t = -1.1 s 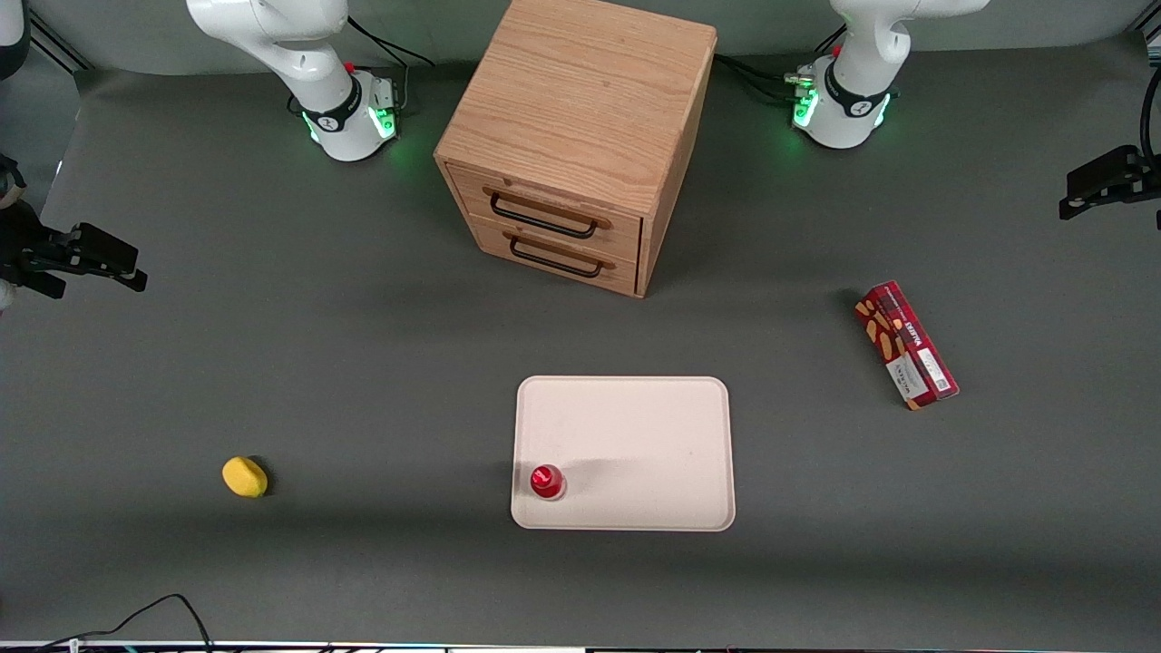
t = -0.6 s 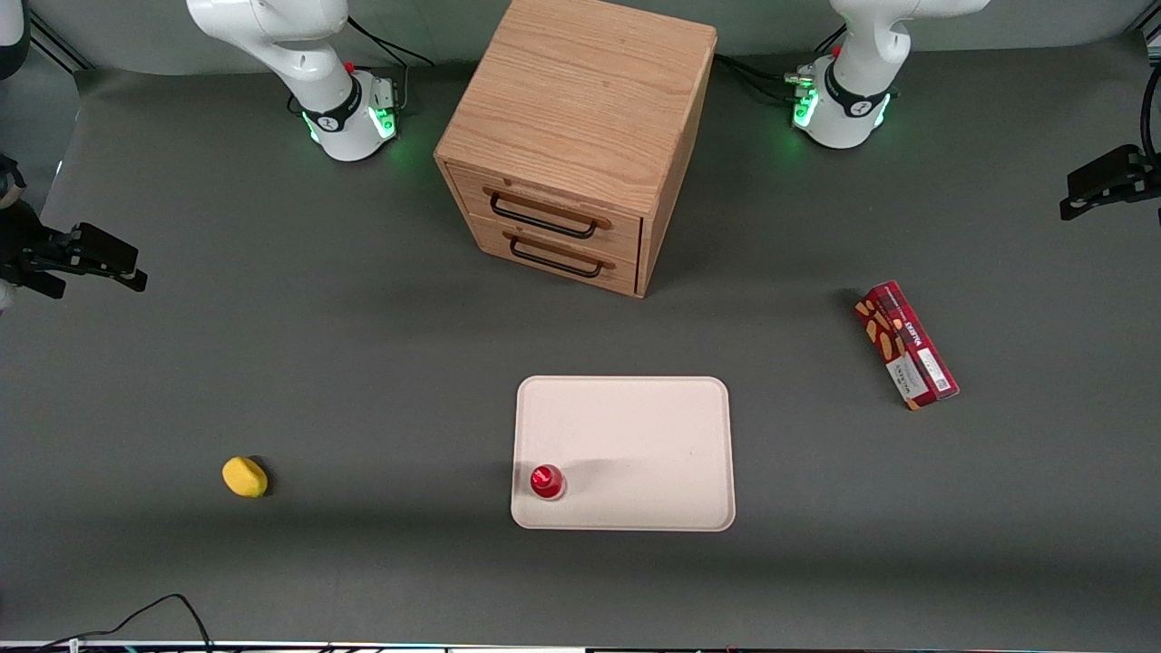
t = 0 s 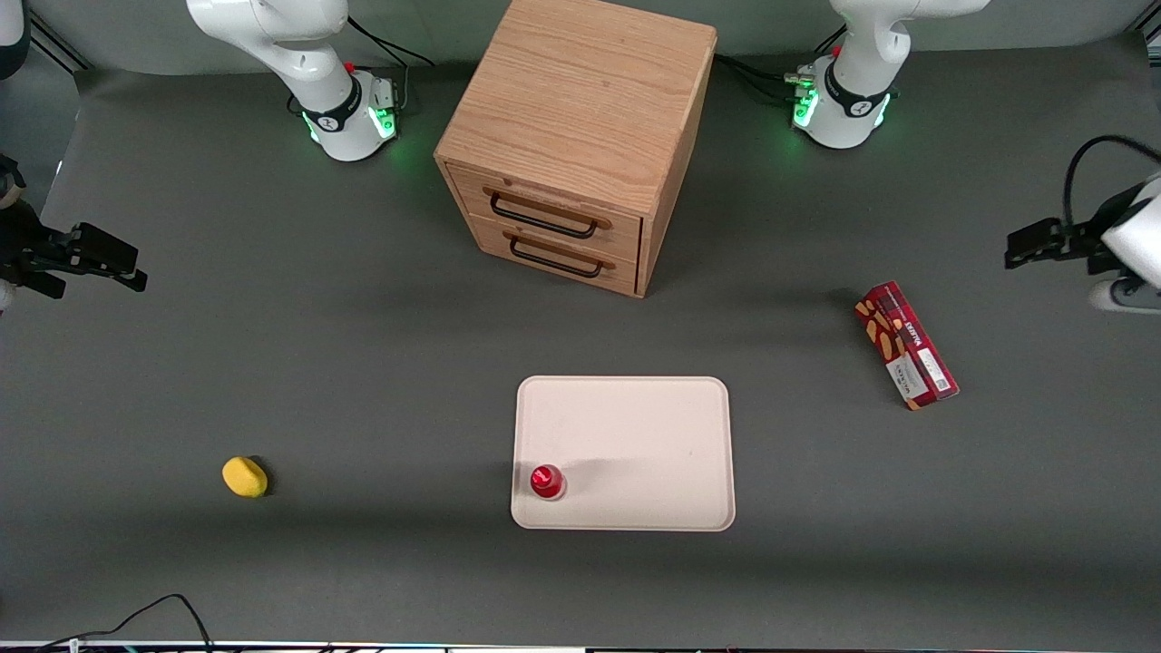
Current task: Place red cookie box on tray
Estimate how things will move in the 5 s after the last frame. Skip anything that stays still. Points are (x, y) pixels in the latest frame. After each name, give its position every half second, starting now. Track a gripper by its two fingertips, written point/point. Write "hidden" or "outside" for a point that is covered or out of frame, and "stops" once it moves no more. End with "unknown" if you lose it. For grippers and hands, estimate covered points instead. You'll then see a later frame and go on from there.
red cookie box: (907, 345) (907, 345) (907, 345) (907, 345) (907, 345) (908, 347) (916, 332) (933, 292) (844, 295) (753, 342) (719, 374)
gripper: (1010, 262)/(1087, 267) (952, 284)/(1015, 285) (916, 311)/(971, 309) (892, 342)/(939, 336) (894, 353)/(929, 347) (908, 359)/(926, 355) (913, 349)/(932, 345) (932, 302)/(955, 299) (837, 305)/(860, 300) (745, 352)/(768, 346) (692, 401)/(713, 394)

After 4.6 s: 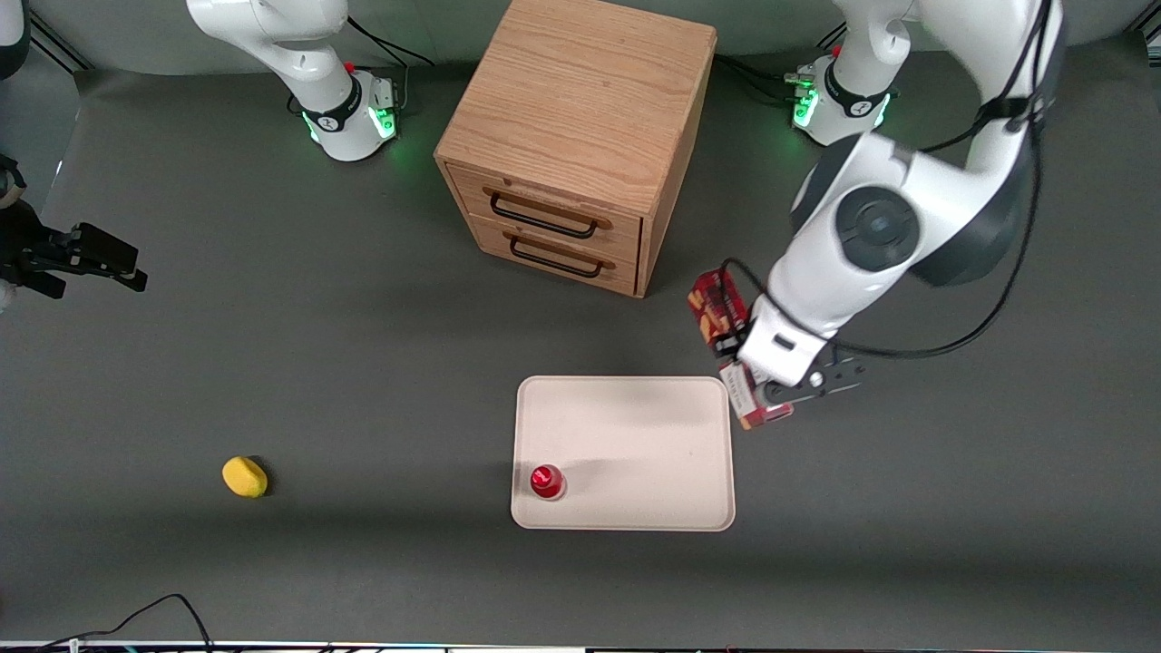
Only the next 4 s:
red cookie box: (740, 348) (716, 379) (691, 410) (688, 430) (688, 439) stops
gripper: (735, 359)/(758, 354) (684, 403)/(705, 397) (673, 423)/(693, 417) (684, 443)/(703, 437) (682, 451)/(701, 446) (679, 456)/(715, 447) (683, 450)/(735, 436) (774, 395)/(839, 391) (919, 285)/(1001, 292)

